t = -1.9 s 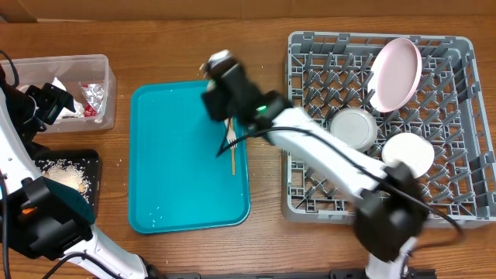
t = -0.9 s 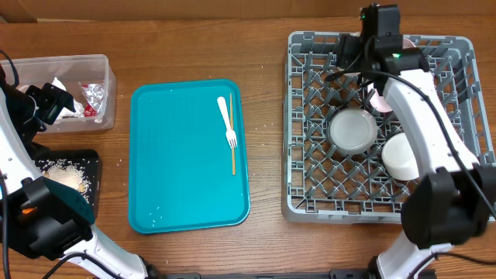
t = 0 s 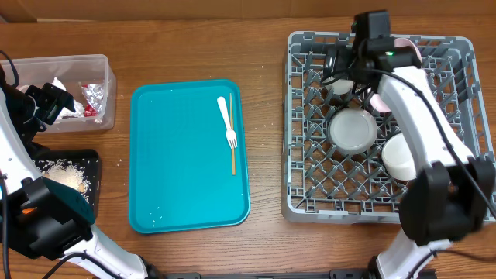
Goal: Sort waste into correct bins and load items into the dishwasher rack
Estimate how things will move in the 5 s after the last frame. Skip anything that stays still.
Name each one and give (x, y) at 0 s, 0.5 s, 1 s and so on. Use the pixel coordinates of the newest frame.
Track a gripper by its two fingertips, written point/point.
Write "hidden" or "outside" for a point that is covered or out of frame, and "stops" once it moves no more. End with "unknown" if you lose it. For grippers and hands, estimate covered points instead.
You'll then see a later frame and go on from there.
white plastic fork: (227, 122) (227, 122) (227, 122) (227, 122) (227, 123) (224, 124) (221, 127) (217, 126) (239, 100) (291, 57) hidden
robot's right gripper: (326, 62)/(363, 68) (236, 81)/(264, 76) (212, 120)/(235, 113) (217, 129)/(236, 123) (221, 130)/(233, 126) (225, 130)/(231, 129) (225, 130)/(226, 129) (218, 132)/(219, 132) (230, 115)/(230, 115) (296, 73)/(296, 73) (300, 86)/(301, 86)

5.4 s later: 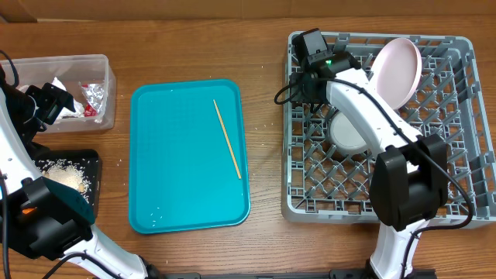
wooden chopstick: (227, 139) (227, 139) (227, 139) (227, 140) (226, 140) (231, 137) (256, 119) (281, 100) (300, 89) (297, 102) (297, 102)
robot's right gripper: (297, 93)/(316, 94) (250, 83)/(272, 82) (219, 133)/(238, 128) (222, 140)/(228, 138) (221, 140)/(229, 137) (226, 142)/(226, 142) (256, 72)/(256, 72) (302, 70)/(302, 70) (292, 81)/(312, 83) (298, 69)/(325, 73) (356, 71)/(405, 84)

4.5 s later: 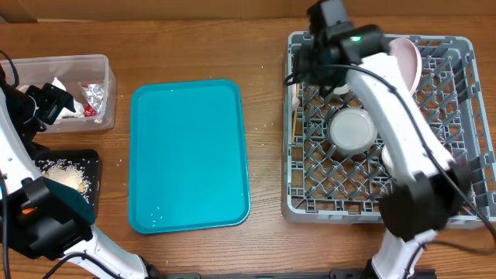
robot's right gripper: (298, 69)/(325, 73) (356, 71)/(405, 84) (408, 94)/(455, 122) (389, 145)/(432, 173) (377, 141)/(418, 169) (347, 127)/(383, 139) (335, 149)/(368, 145) (338, 158)/(372, 151) (345, 161)/(381, 153) (352, 158)/(389, 156) (352, 158)/(389, 156)

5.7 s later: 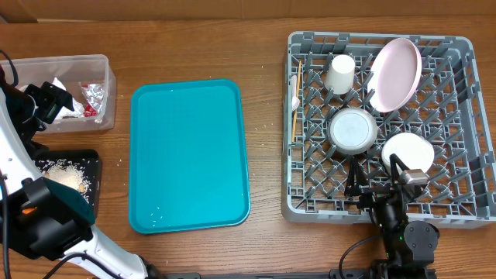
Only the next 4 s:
robot's left gripper: (48, 148)/(72, 110) (96, 143)/(134, 111) (113, 152)/(156, 134) (134, 136)/(177, 140) (132, 155)/(175, 158) (129, 164)/(170, 163) stops

